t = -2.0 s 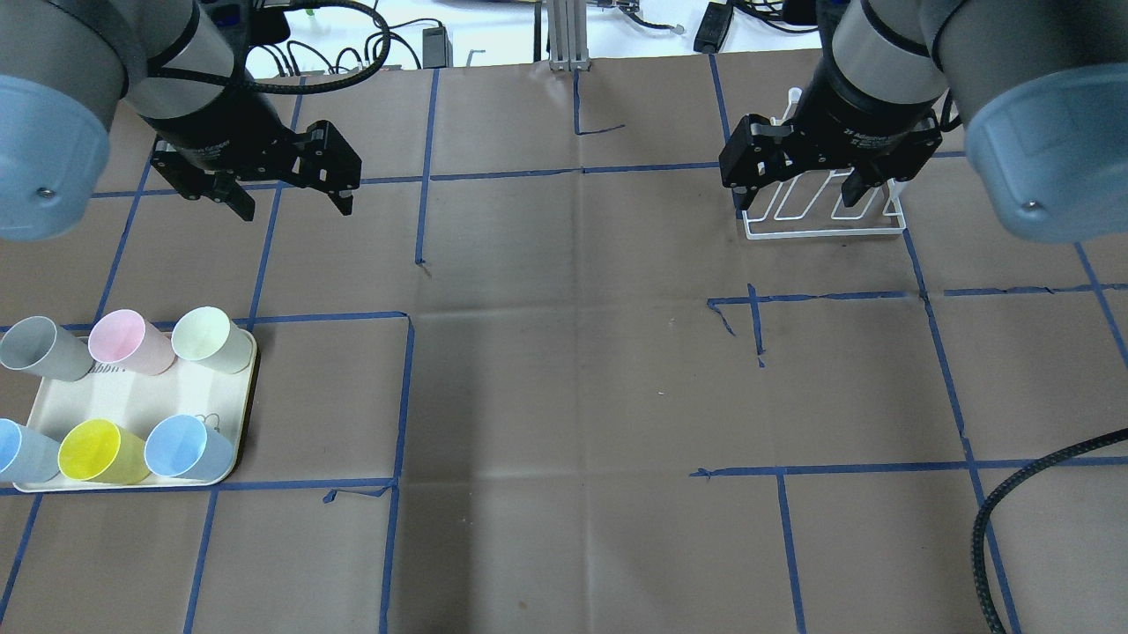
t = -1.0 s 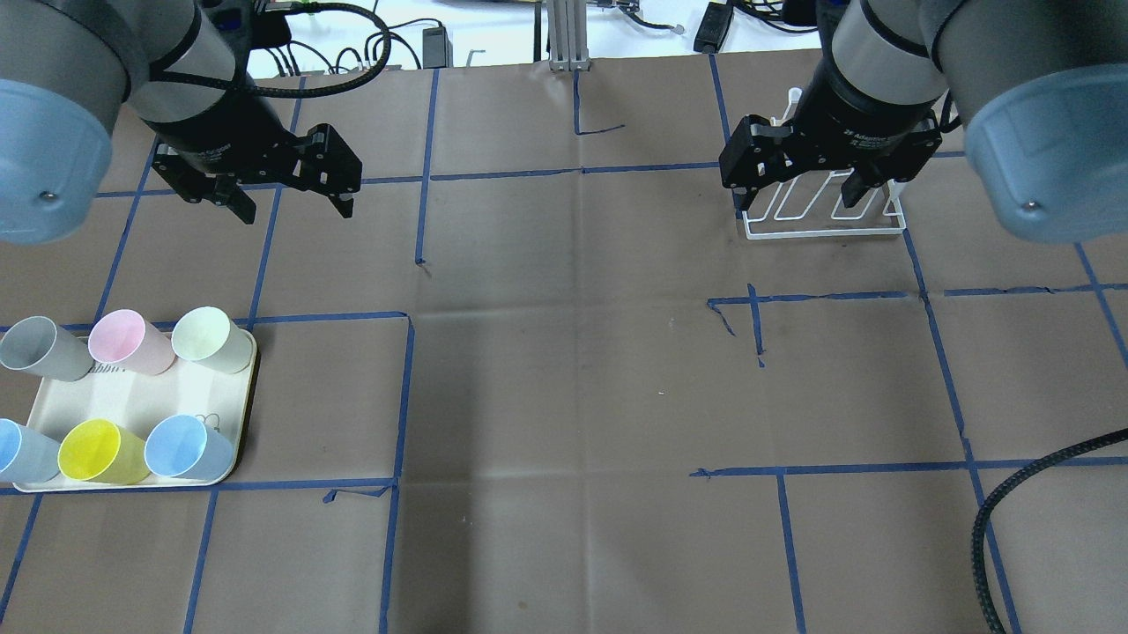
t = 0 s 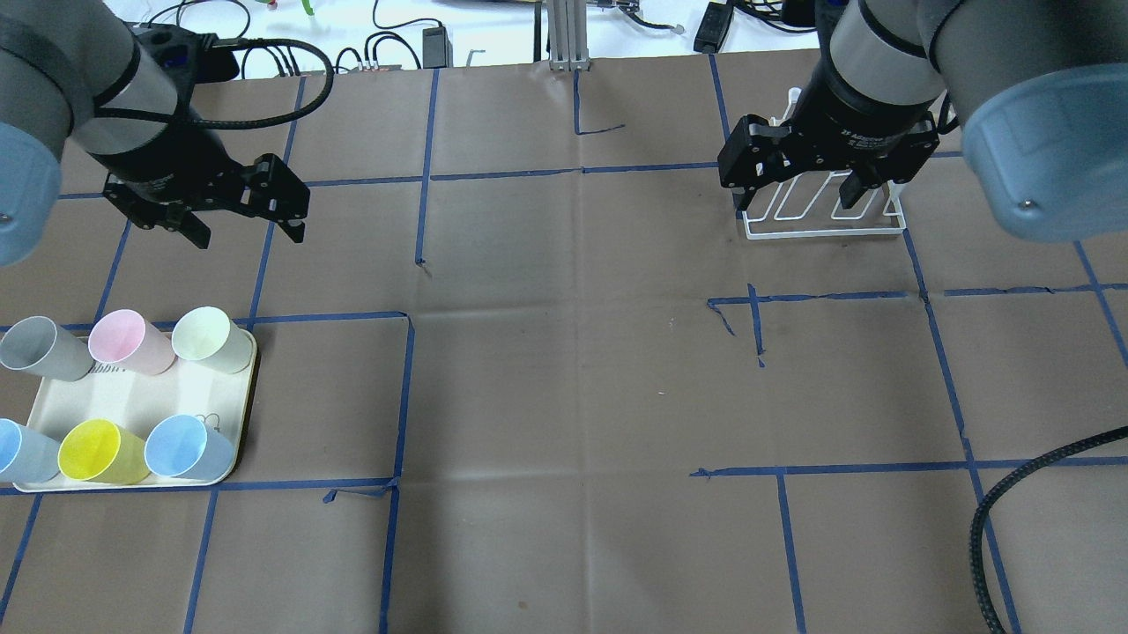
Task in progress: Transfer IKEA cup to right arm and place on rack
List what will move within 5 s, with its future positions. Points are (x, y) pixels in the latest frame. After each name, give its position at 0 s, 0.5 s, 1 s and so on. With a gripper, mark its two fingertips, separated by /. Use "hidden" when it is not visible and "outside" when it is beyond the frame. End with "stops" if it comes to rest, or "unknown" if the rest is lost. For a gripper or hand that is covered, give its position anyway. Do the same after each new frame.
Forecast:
white plastic cup: (211, 340) (211, 340) (211, 340) (211, 340) (211, 340) (211, 340) (201, 330) (180, 312) (143, 274) (138, 207) (214, 160)
robot's left gripper: (203, 243)/(289, 236) (141, 274)/(220, 269) (159, 306)/(232, 306) (182, 344)/(248, 342) (195, 345)/(258, 343) (199, 345)/(260, 343) (221, 341)/(238, 341) (200, 305)/(202, 305) (136, 244)/(138, 244) (154, 189)/(156, 189) (230, 124)/(231, 124)
robot's right gripper: (743, 204)/(838, 202) (742, 203)/(837, 202) (738, 195)/(833, 195) (707, 170)/(799, 181) (644, 138)/(723, 179) (626, 94)/(688, 158) (609, 76)/(653, 149) (600, 79)/(628, 157) (596, 86)/(617, 166) stops

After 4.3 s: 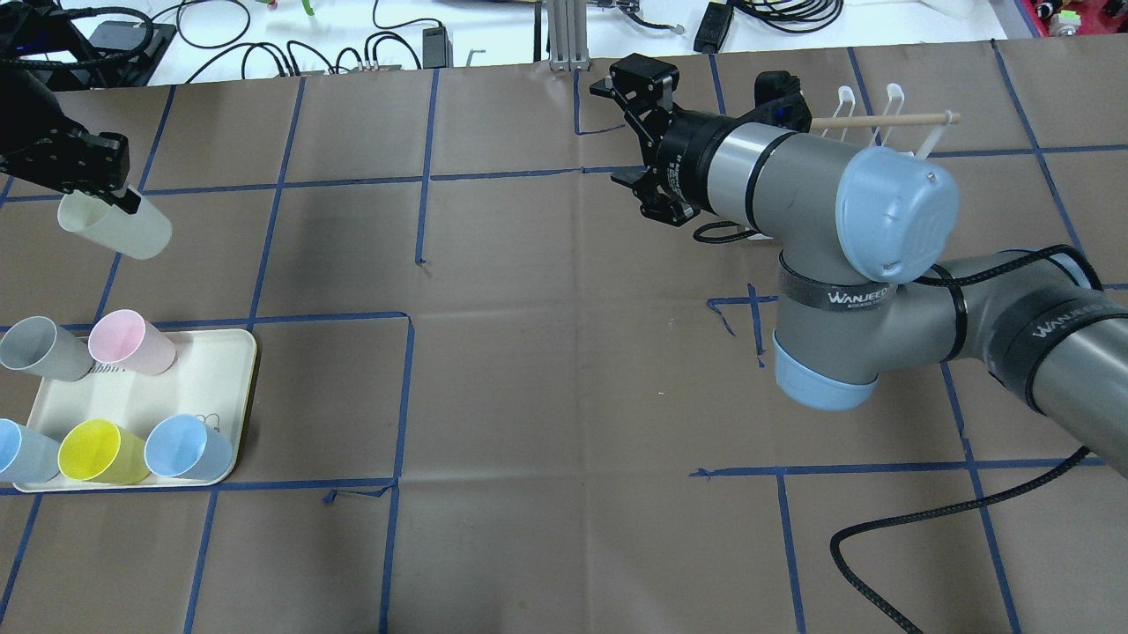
white plastic cup: (115, 222) (191, 174) (268, 127) (340, 87) (381, 111) (440, 139) (473, 137) (494, 135) (516, 133) (530, 132) (530, 132)
robot's left gripper: (133, 207)/(134, 206) (207, 143)/(208, 142) (287, 88)/(288, 88) (349, 108)/(349, 108) (404, 151)/(405, 152) (435, 162)/(435, 162) (468, 161)/(469, 162) (498, 159)/(498, 160) (527, 156)/(528, 157) stops
robot's right gripper: (599, 90)/(617, 170) (599, 90)/(613, 172) (596, 78)/(610, 161) (591, 72)/(604, 156) (588, 74)/(599, 158) (588, 75)/(599, 160) (588, 84)/(599, 167) (581, 90)/(593, 171) (565, 67)/(579, 150) (560, 70)/(576, 152) (544, 87)/(562, 167)

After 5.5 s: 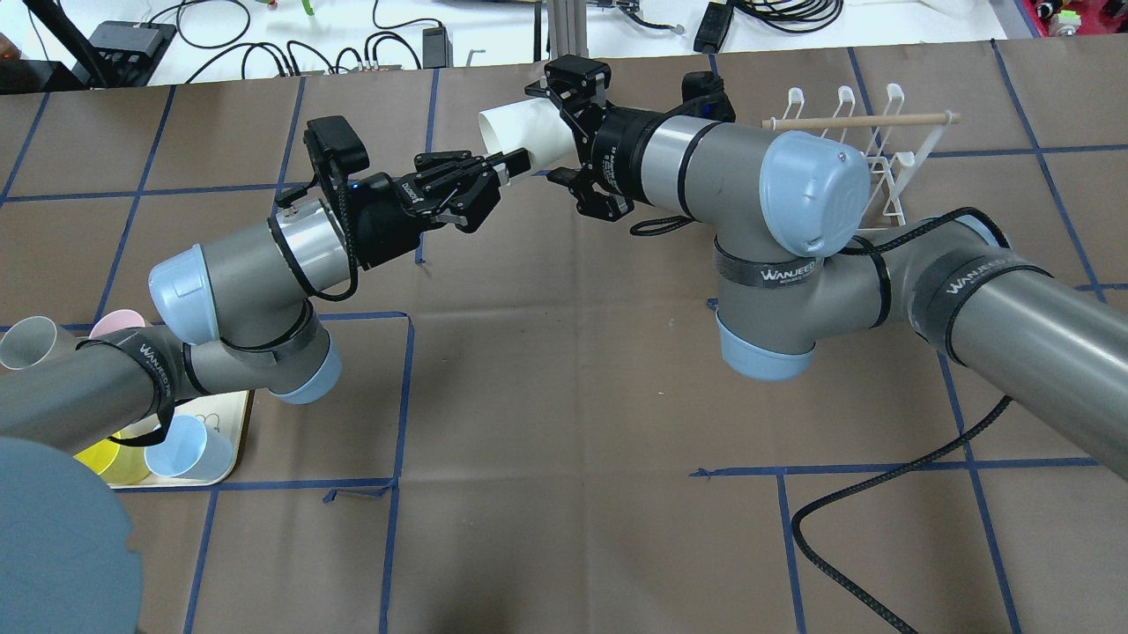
white plastic cup: (530, 132) (530, 133) (529, 134) (529, 134) (529, 134) (528, 134) (527, 134) (527, 133) (536, 109) (586, 79) (645, 57)
robot's left gripper: (527, 155)/(528, 156) (527, 155)/(527, 156) (527, 155)/(527, 156) (527, 155)/(527, 156) (526, 155)/(528, 155) (525, 152)/(529, 155) (513, 139)/(524, 147) (465, 110)/(504, 135) (356, 112)/(383, 141) (308, 83)/(333, 99) (282, 5)/outside
robot's right gripper: (535, 92)/(553, 170) (526, 90)/(546, 168) (524, 93)/(543, 171) (523, 97)/(540, 166) (522, 96)/(537, 158) (520, 97)/(534, 154) (520, 97)/(535, 153) (520, 96)/(535, 152) (523, 71)/(538, 128) (578, 30)/(605, 75) outside/(705, 1)

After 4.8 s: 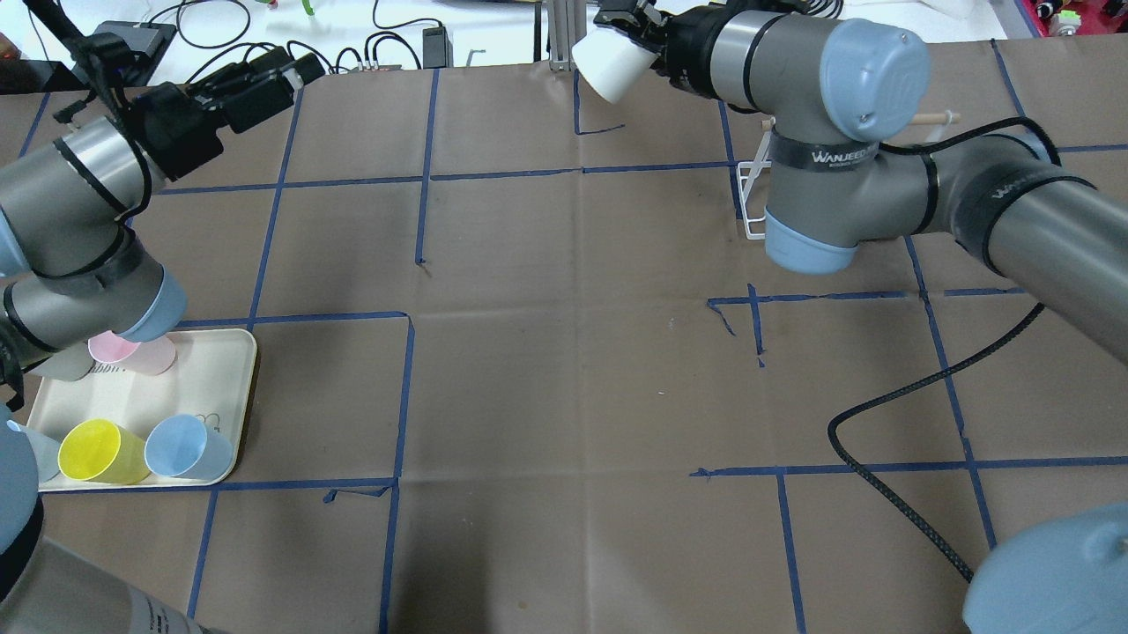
white plastic cup: (615, 62) (685, 50) (754, 39) (796, 42) (794, 67) (791, 92) (786, 118) (791, 120) hidden hidden hidden
light blue plastic cup: (189, 449) (189, 449) (189, 449) (189, 449) (189, 449) (189, 449) (189, 449) (188, 449) (185, 447) (181, 446) (141, 405)
robot's left gripper: (284, 34)/(317, 35) outside (266, 54)/(329, 27) (220, 183)/(297, 173) (160, 297)/(240, 292) (128, 400)/(207, 395) (156, 429)/(227, 423) (177, 437)/(245, 434) (176, 449)/(242, 447) (192, 443)/(215, 442) (174, 412)/(176, 412)
robot's right gripper: (620, 5)/(658, 36) outside outside (778, 12)/(825, 7) (776, 38)/(822, 34) (771, 61)/(816, 57) (765, 67)/(823, 63) (763, 52)/(826, 47) (693, 22)/(756, 13) (611, 4)/(670, 32) outside/(609, 67)

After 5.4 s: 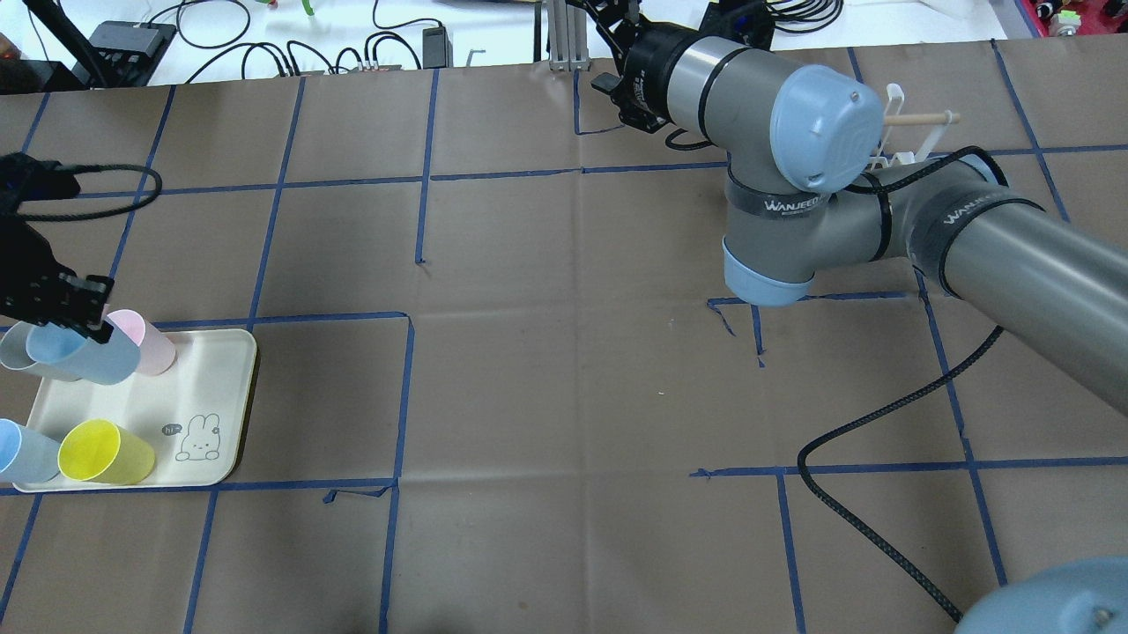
light blue plastic cup: (85, 349) (86, 268) (194, 136) (267, 71) (326, 53) (363, 58) (370, 34) (410, 68) (457, 106) (495, 114) (507, 115)
robot's left gripper: (107, 340)/(109, 340) (102, 236)/(103, 236) (191, 132)/(192, 132) (259, 73)/(260, 74) (327, 60)/(328, 61) (355, 89)/(356, 90) (348, 32)/(349, 33) (406, 102)/(406, 103) (452, 141)/(453, 142) (494, 143)/(494, 144) (499, 137)/(500, 138)
robot's right gripper: outside/(597, 76) (580, 8)/(599, 85) (582, 7)/(600, 85) (580, 10)/(598, 88) (582, 27)/(600, 103) (588, 50)/(591, 130) (588, 49)/(590, 129) (589, 51)/(591, 130) (593, 49)/(594, 128) (587, 50)/(589, 129) (570, 64)/(575, 141)

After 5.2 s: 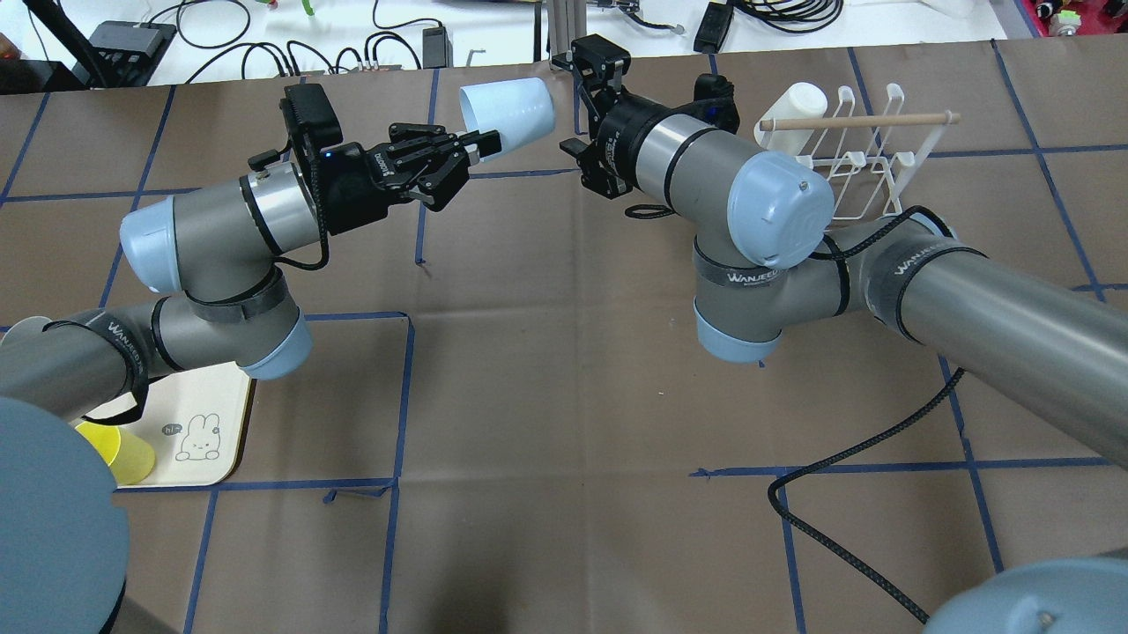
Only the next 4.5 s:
robot's left gripper: (499, 137)/(500, 138) (499, 138)/(500, 139) (499, 138)/(500, 139) (499, 137)/(500, 138) (499, 137)/(500, 138) (499, 136)/(500, 137) (499, 135)/(499, 136) (494, 126)/(502, 135) (473, 110)/(500, 139) (392, 96)/(421, 131)
robot's right gripper: (562, 62)/(567, 140) (547, 59)/(555, 137) (532, 60)/(539, 138) (514, 62)/(522, 141) (507, 66)/(515, 143) (507, 71)/(515, 144) (503, 79)/(510, 136) (501, 79)/(508, 136) (501, 79)/(508, 136) (505, 70)/(511, 127)

